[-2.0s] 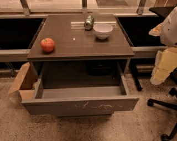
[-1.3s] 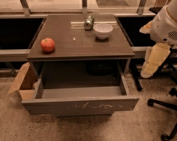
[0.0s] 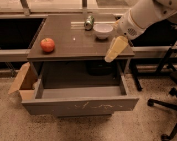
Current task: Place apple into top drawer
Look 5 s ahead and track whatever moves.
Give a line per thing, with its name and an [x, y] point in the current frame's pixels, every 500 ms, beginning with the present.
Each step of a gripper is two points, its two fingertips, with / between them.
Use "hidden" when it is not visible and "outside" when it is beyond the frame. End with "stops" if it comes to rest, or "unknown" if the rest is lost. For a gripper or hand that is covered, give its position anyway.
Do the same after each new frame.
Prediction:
robot gripper: [108, 60]/[112, 25] [92, 57]/[98, 25] [81, 55]/[87, 24] [72, 53]/[78, 24] [63, 52]/[69, 23] [55, 52]/[60, 24] [46, 53]/[53, 27] [45, 54]/[52, 31] [44, 54]/[49, 35] [43, 52]/[46, 39] [43, 49]/[44, 38]

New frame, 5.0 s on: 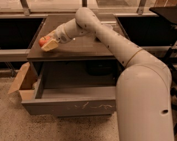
red apple: [46, 43] [43, 39] [40, 42] [43, 49] [50, 62] [53, 66] [61, 78] [65, 84] [69, 84] [72, 85] [74, 84]
robot gripper: [43, 49]/[44, 38] [41, 46]/[42, 33] [38, 49]/[39, 35] [41, 57]/[42, 42] [48, 70]/[49, 55] [51, 74]/[52, 59] [58, 86]/[59, 71] [63, 91]/[64, 77] [67, 91]/[68, 78] [70, 91]/[71, 79] [72, 90]/[73, 77]

